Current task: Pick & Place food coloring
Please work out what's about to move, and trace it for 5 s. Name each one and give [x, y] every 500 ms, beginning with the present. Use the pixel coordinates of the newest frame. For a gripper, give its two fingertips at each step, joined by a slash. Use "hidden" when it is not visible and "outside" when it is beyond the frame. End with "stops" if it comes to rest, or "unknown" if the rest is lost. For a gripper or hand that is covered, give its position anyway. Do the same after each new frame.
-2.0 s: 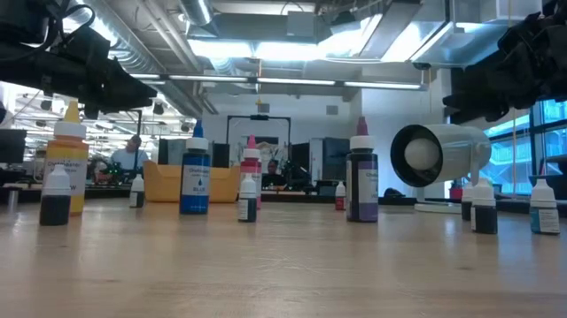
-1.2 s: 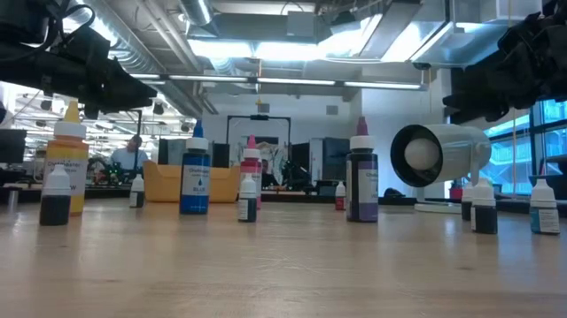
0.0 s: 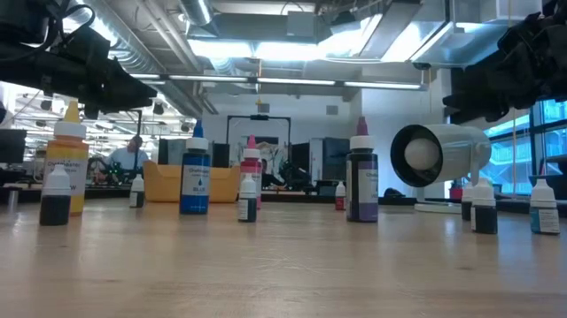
robot's left gripper: [153, 105]/[157, 97] [155, 92]/[159, 81] [174, 60]/[174, 44] [262, 60]/[264, 49] [283, 100]/[287, 95] [282, 102]/[286, 97] [281, 103]/[282, 97] [280, 104]/[282, 97] [277, 108]/[281, 99] [261, 127]/[270, 119] [260, 153]/[266, 149]

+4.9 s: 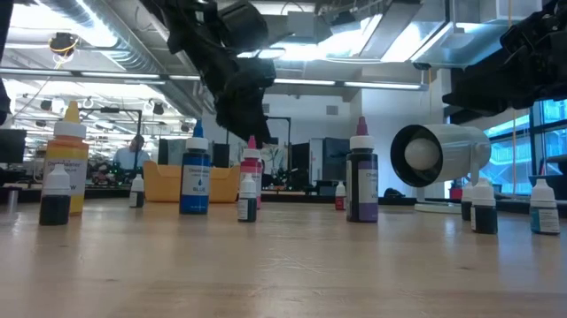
large pink food coloring bottle: [251, 176] [250, 176] [250, 176] [249, 174] [230, 139] [202, 131] [177, 155] [165, 172] stops
robot's left gripper: [261, 149]/[268, 144] [251, 157]/[257, 155] [249, 157]/[255, 157] [250, 157]/[254, 156] [241, 109]/[247, 107] [193, 118]/[201, 118] [166, 142]/[175, 143] [160, 156]/[169, 157] [158, 156]/[170, 157] [158, 156]/[170, 157] [169, 128]/[181, 128]

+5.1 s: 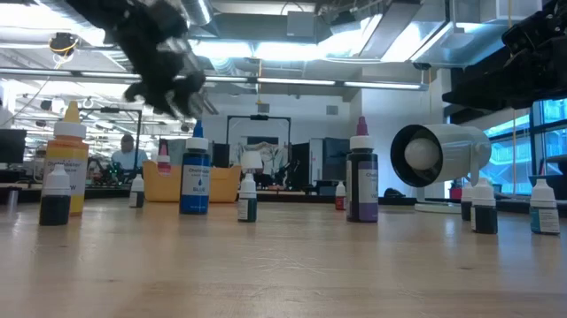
large blue food coloring bottle: [195, 172] [195, 172] [195, 172] [195, 172] [195, 172] [195, 172] [195, 172] [198, 171] [222, 115] [204, 133] [189, 162]
robot's left gripper: [182, 118]/[193, 116] [239, 81]/[238, 72] [256, 74]/[252, 64] [253, 81]/[251, 67] [215, 121]/[218, 114] [204, 144]/[208, 141] [199, 153]/[202, 152] [203, 151]/[203, 151] [227, 90]/[235, 88] [198, 119]/[208, 119] [184, 149]/[194, 150]

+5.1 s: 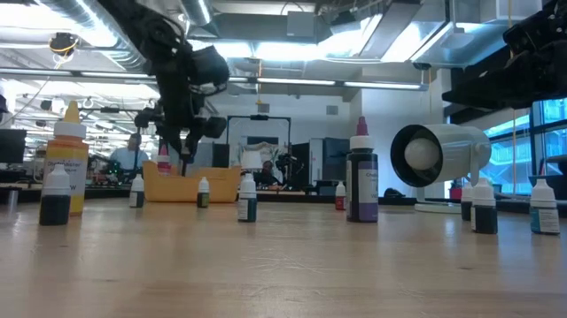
robot's left gripper: [183, 153]/[193, 155] [179, 158]/[190, 161] [178, 158]/[191, 160] [180, 142]/[197, 144] [244, 116]/[253, 111] [231, 128]/[237, 125] [207, 155]/[214, 156] [201, 169]/[208, 171] [203, 167]/[210, 169] [205, 175]/[213, 179] [203, 188]/[209, 194]

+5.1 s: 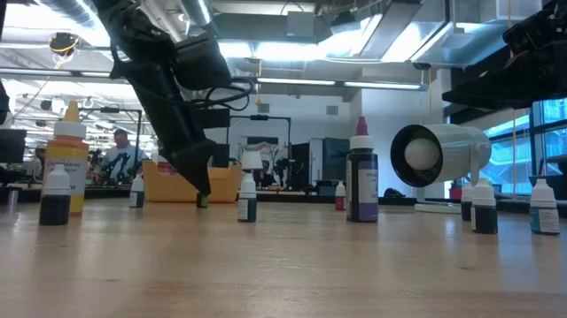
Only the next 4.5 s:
small green food coloring bottle: [202, 193] [215, 182] [250, 133] [225, 140] [207, 166] hidden hidden hidden hidden hidden
robot's left gripper: [204, 189]/[208, 194] [219, 178]/[221, 179] [249, 128]/[253, 128] [225, 139]/[229, 139] [207, 164]/[212, 164] [204, 179]/[210, 180] [202, 179]/[211, 180] [209, 164]/[220, 163] [272, 123]/[280, 118] [296, 93]/[302, 87]

